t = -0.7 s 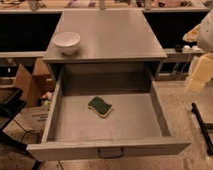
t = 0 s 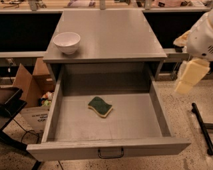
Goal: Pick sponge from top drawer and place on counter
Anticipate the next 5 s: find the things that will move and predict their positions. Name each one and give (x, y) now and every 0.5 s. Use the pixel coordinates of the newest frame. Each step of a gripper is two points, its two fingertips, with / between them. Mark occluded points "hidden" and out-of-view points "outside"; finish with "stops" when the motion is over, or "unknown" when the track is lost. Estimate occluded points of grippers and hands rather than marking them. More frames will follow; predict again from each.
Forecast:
green and yellow sponge: (100, 107) (100, 107) (100, 107) (100, 107) (100, 107) (100, 107) (100, 107) (99, 107) (98, 101) (95, 87) (94, 63)
robot gripper: (177, 94)/(174, 43) (158, 97)/(159, 50) (140, 100)/(143, 56) (124, 105)/(130, 64) (115, 111)/(120, 75) (105, 118)/(111, 85) (99, 121)/(104, 94) (97, 117)/(101, 98) (96, 110)/(99, 93) (94, 94)/(96, 78) (94, 70)/(96, 53)

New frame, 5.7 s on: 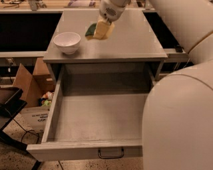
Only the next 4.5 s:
green and yellow sponge: (97, 32) (105, 22) (109, 18) (111, 16) (113, 15) (115, 12) (117, 10) (117, 12) (113, 28) (113, 28)
robot gripper: (97, 37)/(99, 23) (104, 28)/(107, 15) (107, 24)/(110, 12) (109, 23)/(112, 11) (111, 21)/(113, 10) (111, 18)/(115, 8) (111, 15)/(116, 7) (109, 16)/(116, 5) (104, 20)/(115, 1) outside

